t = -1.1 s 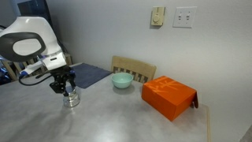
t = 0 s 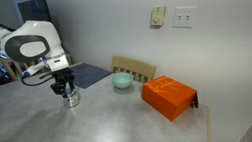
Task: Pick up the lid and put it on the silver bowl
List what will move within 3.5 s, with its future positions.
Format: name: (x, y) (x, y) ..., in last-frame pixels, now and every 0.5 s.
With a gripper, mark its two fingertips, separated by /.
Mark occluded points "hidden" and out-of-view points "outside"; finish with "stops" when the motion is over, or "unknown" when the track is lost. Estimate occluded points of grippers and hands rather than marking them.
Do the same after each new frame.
gripper: (66, 97)/(72, 89) (68, 97)/(74, 89) (67, 98)/(74, 90) (67, 98)/(73, 90) (67, 98)/(74, 89) (65, 97)/(73, 86) (63, 86)/(70, 76) (62, 78)/(68, 67)

